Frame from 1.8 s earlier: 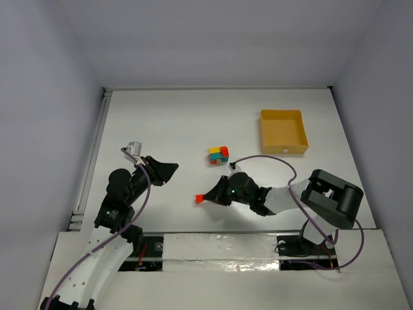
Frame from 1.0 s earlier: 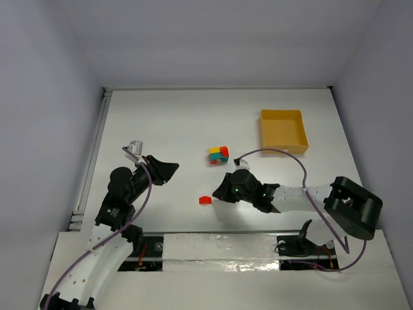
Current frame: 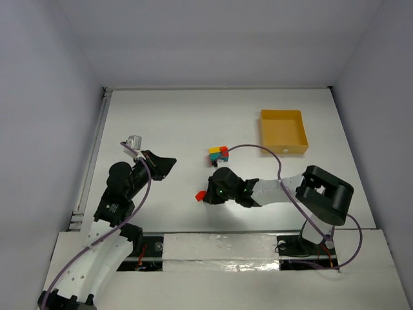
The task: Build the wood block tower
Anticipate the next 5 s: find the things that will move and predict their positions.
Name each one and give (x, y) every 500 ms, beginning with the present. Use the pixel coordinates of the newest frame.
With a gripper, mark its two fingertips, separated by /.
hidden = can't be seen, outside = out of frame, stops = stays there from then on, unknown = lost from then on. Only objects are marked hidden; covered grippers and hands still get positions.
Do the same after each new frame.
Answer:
red wooden roof block: (201, 196) (198, 192) (197, 191) hidden hidden hidden hidden (209, 181) hidden hidden hidden
robot's left gripper: (175, 159)/(175, 159) (185, 174)/(185, 174) (185, 184)/(194, 185) (195, 185)/(205, 188) (195, 186)/(202, 188) (196, 188)/(202, 189) (197, 188)/(201, 189) (207, 181)/(211, 181) (217, 155)/(221, 155) (208, 148)/(212, 147) (210, 149)/(214, 148)
robot's right gripper: (205, 199)/(205, 199) (204, 178)/(204, 178) (239, 156)/(240, 156) (237, 166)/(241, 166) (237, 165)/(241, 165) (237, 165)/(240, 165) (237, 166)/(240, 165) (238, 161)/(253, 163) (242, 147)/(258, 151) (245, 150)/(260, 156) (247, 155)/(262, 160)

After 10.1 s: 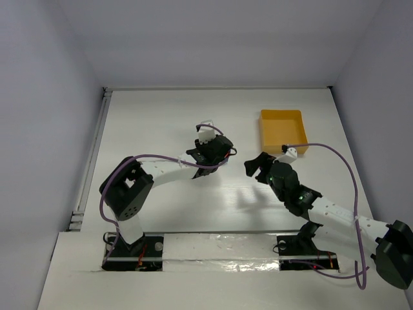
robot's left gripper: (211, 153)/(217, 151) (211, 143)/(213, 142) (209, 163)/(209, 163) (212, 161)/(212, 161) (208, 159)/(208, 159) (206, 159)/(206, 159) (207, 159)/(207, 159) (208, 156)/(208, 156) (209, 155)/(209, 155) (209, 154)/(209, 154) (214, 155)/(214, 155)
robot's right gripper: (246, 161)/(260, 166) (251, 163)/(255, 164) (252, 164)/(252, 164) stops

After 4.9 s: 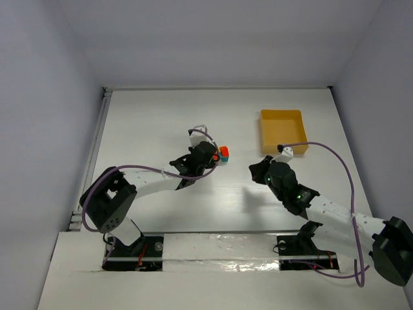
robot's left gripper: (212, 155)/(212, 155) (216, 153)/(216, 153) (216, 153)/(216, 153) (216, 154)/(216, 154) (216, 154)/(216, 154) (216, 154)/(216, 154) (216, 154)/(216, 154) (215, 153)/(215, 153) (214, 153)/(214, 153) (214, 152)/(214, 152) (211, 137)/(214, 137)

